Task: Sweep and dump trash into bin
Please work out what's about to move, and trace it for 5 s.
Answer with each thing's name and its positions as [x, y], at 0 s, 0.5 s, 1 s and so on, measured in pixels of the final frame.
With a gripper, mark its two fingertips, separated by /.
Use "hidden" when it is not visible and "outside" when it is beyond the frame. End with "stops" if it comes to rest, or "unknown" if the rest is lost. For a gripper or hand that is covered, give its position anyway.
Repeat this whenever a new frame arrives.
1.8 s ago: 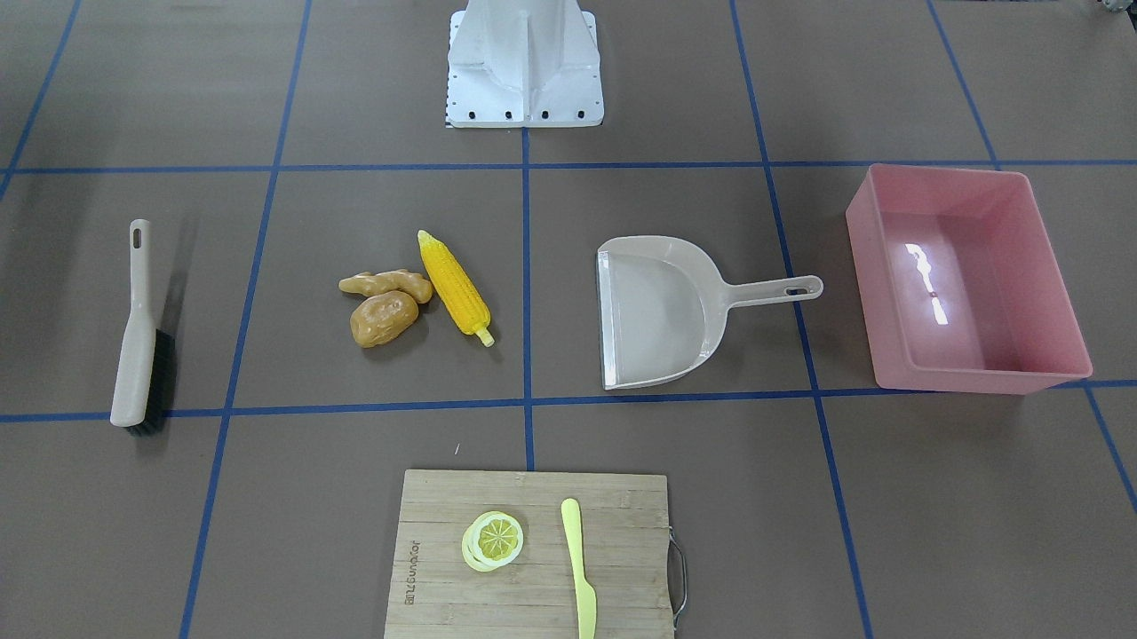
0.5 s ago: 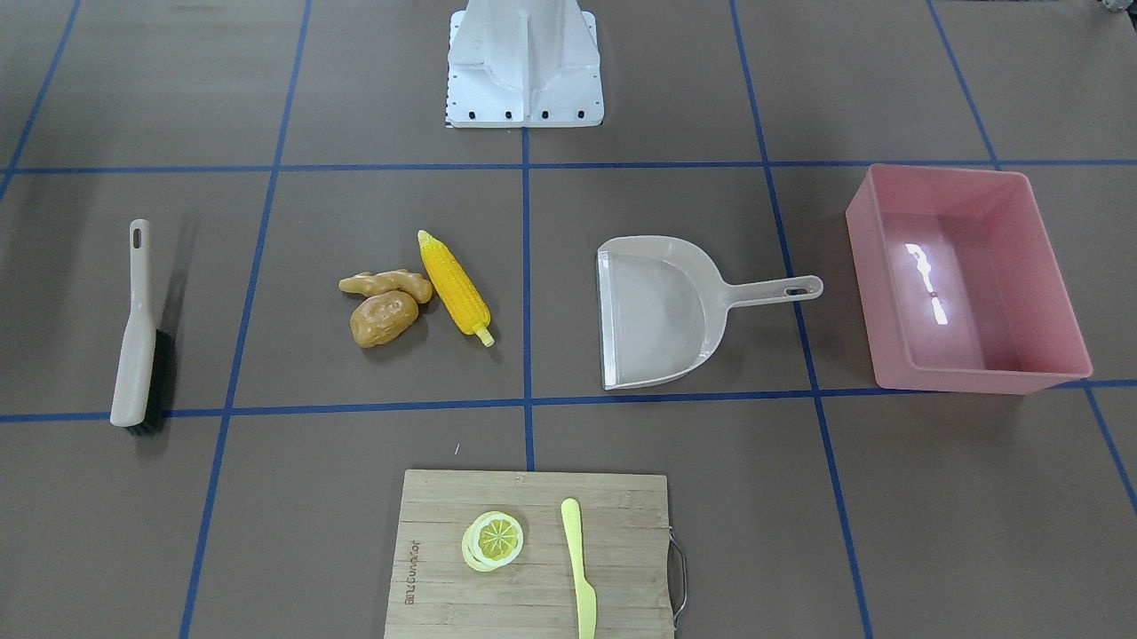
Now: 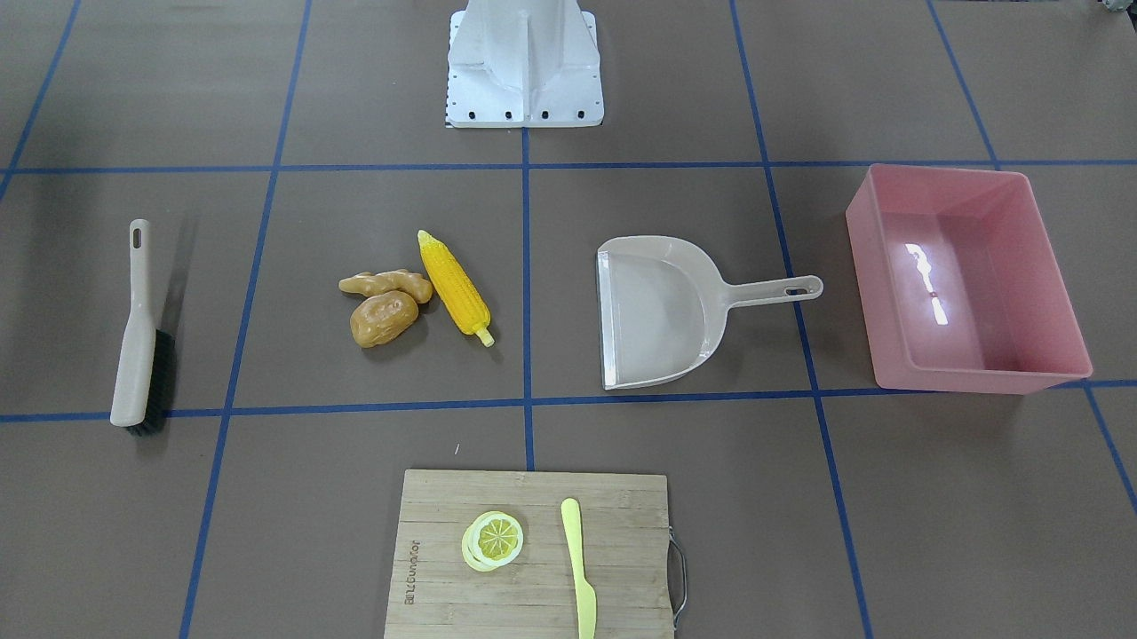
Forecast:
white hand brush with black bristles: [139, 341] [140, 339] [143, 337] [149, 330] [150, 329] [151, 329] [139, 334] [124, 341] [109, 349] [80, 374] [70, 372]
robot's left gripper: outside outside outside/[1106, 232] [1065, 272]/[988, 251] [986, 303]/[911, 263] [890, 314]/[836, 260] [821, 313]/[784, 256] [767, 313]/[745, 257] [764, 321]/[745, 265] [767, 331]/[748, 276] [755, 323]/[745, 293]
robot's right gripper: outside [98, 263]/[23, 263] [161, 257]/[90, 258] [170, 259]/[99, 261] [163, 261]/[95, 263] [149, 260]/[122, 262] [148, 259]/[128, 261] [144, 263]/[123, 265] [134, 273]/[113, 275] [109, 294]/[85, 296] [91, 306]/[67, 308]

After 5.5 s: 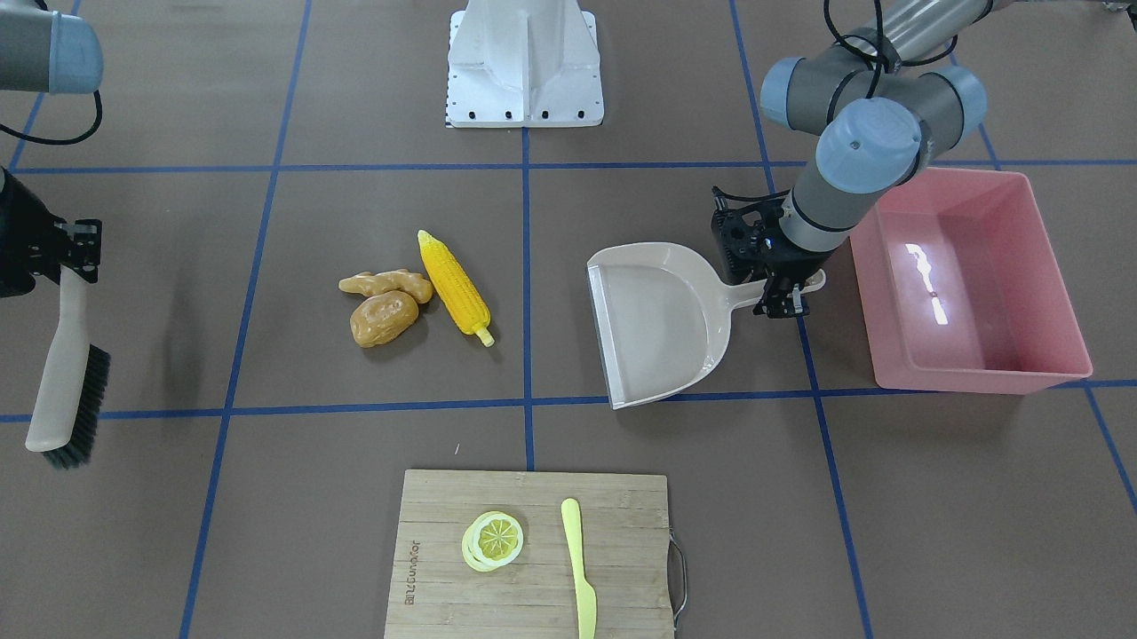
white hand brush with black bristles: [69, 359] [124, 312] [177, 269] [217, 261] [256, 253] [295, 245] [315, 241] [340, 241] [371, 244] [402, 247] [448, 242]
white dustpan: [673, 319] [627, 312] [584, 305] [579, 303] [575, 300] [571, 299] [574, 309] stops
yellow corn cob: [455, 286] [455, 286] [455, 286] [455, 286] [455, 286] [455, 286] [455, 286] [459, 284] [468, 280] [478, 275] [499, 274]
tan ginger root: [387, 284] [387, 284] [387, 284] [387, 284] [387, 284] [387, 284] [390, 284] [401, 288] [426, 298] [450, 308] [472, 320]
brown potato: [384, 319] [384, 319] [384, 319] [384, 319] [384, 319] [384, 319] [384, 319] [391, 323] [406, 331] [422, 339] [429, 344]
robot's left gripper: [756, 319]/[749, 298] [713, 322]/[707, 301] [659, 312]/[656, 291] [639, 308]/[636, 288] [641, 307]/[638, 286] [644, 307]/[641, 286] [649, 316]/[645, 295] stops
robot's right gripper: [96, 277]/[72, 280] [175, 218]/[154, 223] [200, 174]/[180, 179] [198, 144]/[181, 147] [237, 166]/[224, 170] [320, 172]/[307, 177] [346, 170]/[333, 175] [346, 172]/[333, 177] [367, 175]/[354, 179] [414, 180]/[401, 184] [468, 173]/[454, 178]

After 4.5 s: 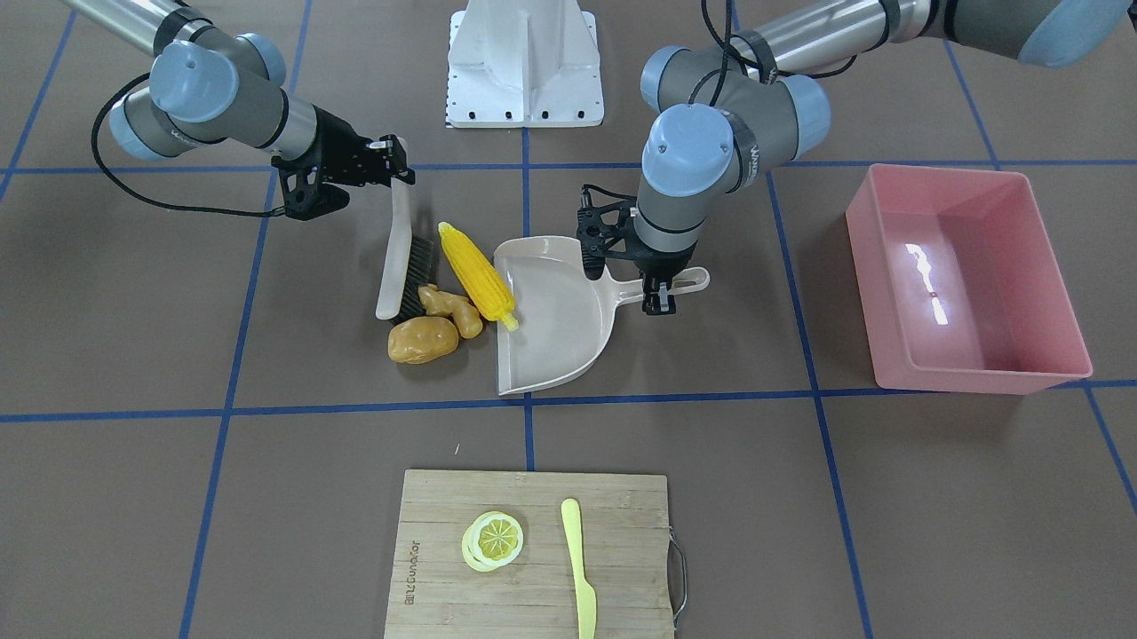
white hand brush with black bristles: [403, 247] [450, 242] [465, 242] [463, 246] [446, 251] [369, 267] [361, 282] [397, 293] [435, 304] [471, 306] [508, 299]
yellow corn cob: [478, 275] [500, 274] [513, 272] [520, 270] [526, 268] [526, 268] [526, 268] [526, 268] [526, 268] [536, 269] [557, 272]
tan ginger root: [451, 309] [473, 320] [481, 324] [480, 322] [480, 321] [480, 321] [480, 321] [489, 317] [498, 313] [517, 309] [546, 306]
brown potato: [423, 339] [429, 344] [432, 346] [432, 346] [432, 346] [432, 346] [432, 346] [458, 351] [486, 356] [516, 354] [550, 346]
robot's right gripper: [416, 180]/[402, 184] [470, 173]/[456, 177] [515, 166]/[500, 170] [537, 160]/[521, 164] [466, 174]/[450, 177] [363, 193]/[348, 199] [360, 212]/[346, 219] [404, 231]/[390, 239] [451, 240]/[436, 248] [488, 229]/[474, 236] [520, 221]/[504, 228]

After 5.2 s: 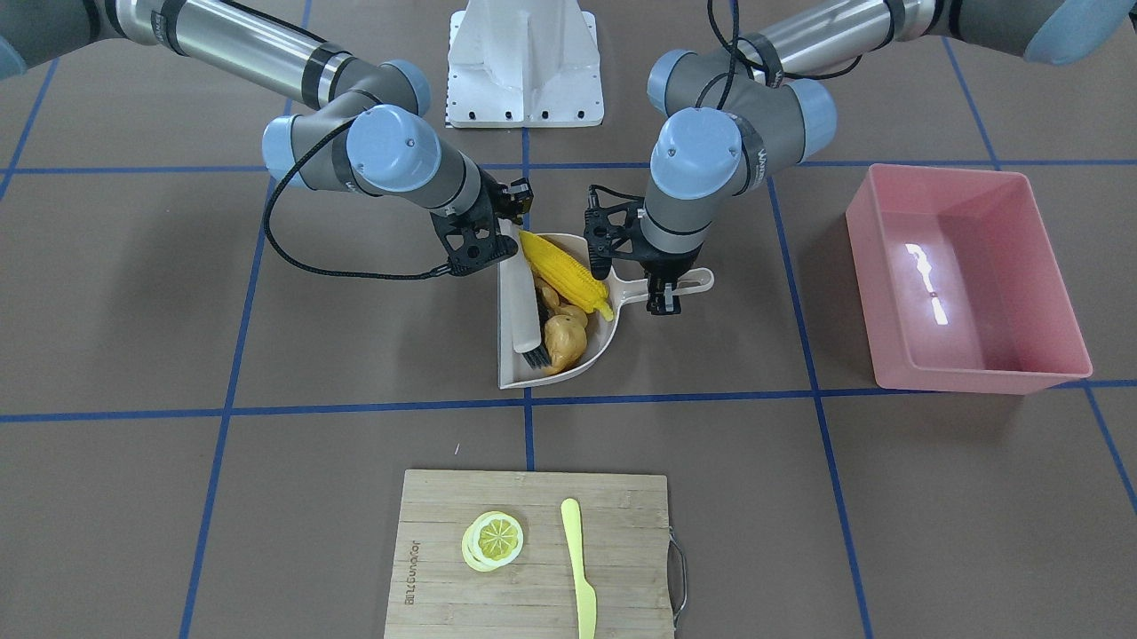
white hand brush with black bristles: [522, 296] [483, 292] [443, 288] [308, 331] [193, 352] [130, 332] [67, 313] [54, 311] [49, 315] [58, 326] [62, 330]
white dustpan: [572, 307] [566, 310] [559, 312] [544, 316] [583, 330] [691, 358] [800, 386] [916, 350] [1014, 306] [1063, 253] [1067, 210]
yellow corn cob: [565, 273] [549, 277] [533, 280] [516, 283] [549, 294] [646, 316] [744, 338] [856, 314] [956, 281] [1016, 238] [1023, 203]
tan ginger root: [558, 305] [543, 309] [529, 312] [512, 318] [550, 332] [658, 358] [766, 383] [890, 352] [999, 314] [1060, 268] [1066, 229]
brown potato: [563, 343] [553, 348] [544, 354] [536, 359] [590, 375] [723, 404] [856, 432] [974, 385] [1072, 332] [1118, 275] [1121, 229]
robot's left gripper: [646, 316]/[642, 296] [642, 318]/[639, 297] [633, 320]/[630, 300] [622, 322]/[617, 302] [633, 320]/[625, 300] [751, 324]/[734, 303] [920, 329]/[894, 308] [996, 284]/[969, 266] [1049, 231]/[1022, 217] [1085, 175]/[1060, 163] [1085, 122]/[1061, 113]
robot's right gripper: [522, 220]/[507, 227] [519, 217]/[503, 224] [472, 205]/[454, 211] [367, 249]/[349, 252] [205, 277]/[186, 279] [129, 251]/[110, 251] [92, 229]/[72, 230] [74, 225]/[53, 227] [71, 237]/[50, 238] [81, 247]/[60, 249] [87, 257]/[66, 259]

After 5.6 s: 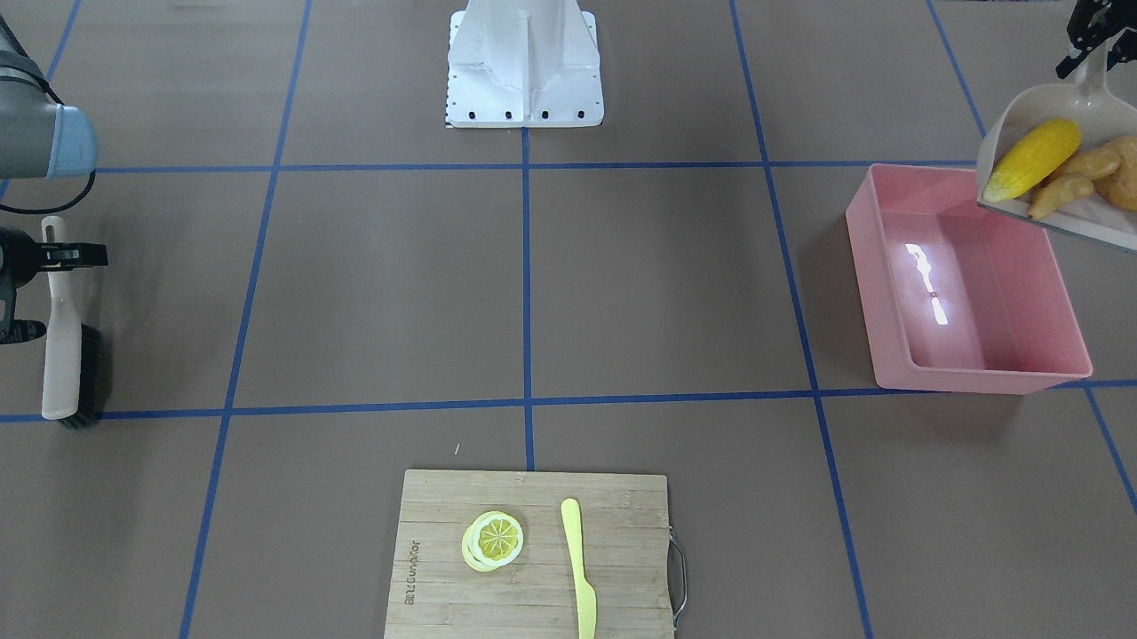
white dustpan: [1071, 158] [1045, 155] [1017, 159] [991, 159] [970, 149] [968, 120] [965, 108] [967, 100] [997, 114] [1026, 129] [946, 162]
yellow corn cob: [1032, 160] [1001, 158] [975, 165] [953, 171] [942, 192] [961, 282] [940, 303] [922, 321] stops
tan ginger root: [1073, 181] [1039, 179] [1009, 187] [979, 198] [949, 219] [920, 284] stops
brown potato: [1125, 172] [1095, 166] [1068, 172] [1041, 181] [1018, 187] [1015, 183] [996, 242] [981, 291] stops
robot's left gripper: [1072, 89]/[1050, 82] [1046, 78]/[1025, 72] [1028, 83]/[1007, 77] [1005, 80]/[984, 74] [988, 71]/[968, 66] [985, 32]/[964, 28] [979, 12]/[958, 9] [981, 10]/[960, 7] [1020, 20]/[996, 17] [1053, 59]/[1025, 53] [1022, 108]/[994, 97]
robot's right gripper: [103, 257]/[45, 261] [53, 268]/outside outside outside outside stops

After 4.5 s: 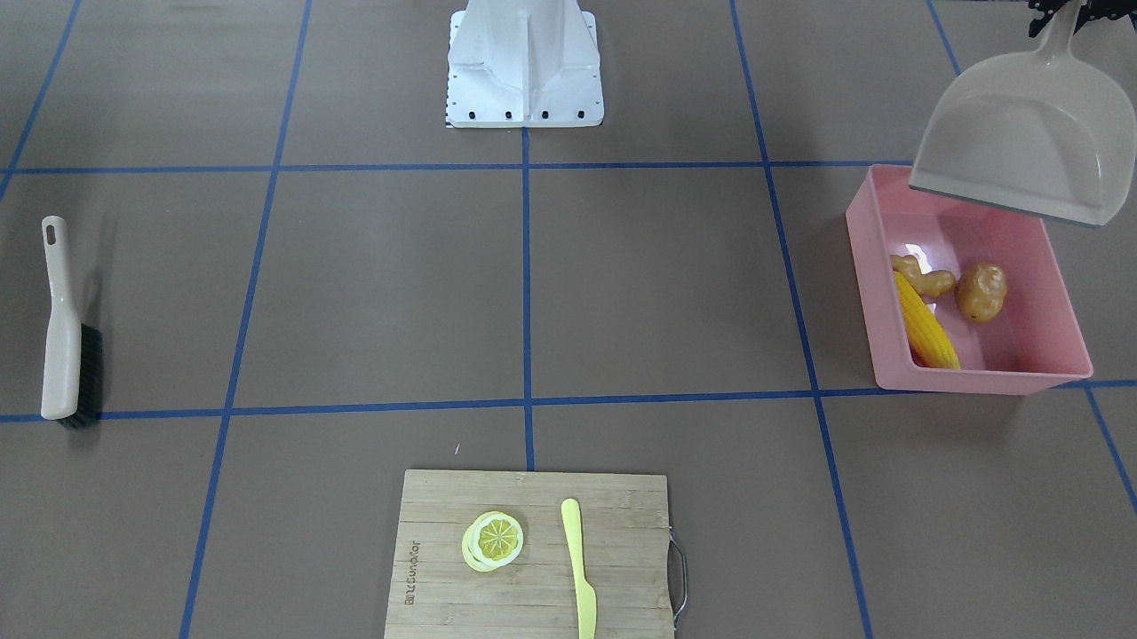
white dustpan: [1027, 130] [943, 163] [839, 198] [702, 234] [663, 233] [647, 233] stops
robot's left gripper: [1053, 61]/[1025, 54] [1019, 110]/[992, 99] [878, 181]/[861, 165] [764, 231]/[754, 213] [727, 237]/[720, 219] [714, 237]/[708, 219] [719, 246]/[705, 205] [733, 227]/[716, 180] [830, 232]/[789, 184] [1024, 224]/[941, 183] outside/[1098, 183]

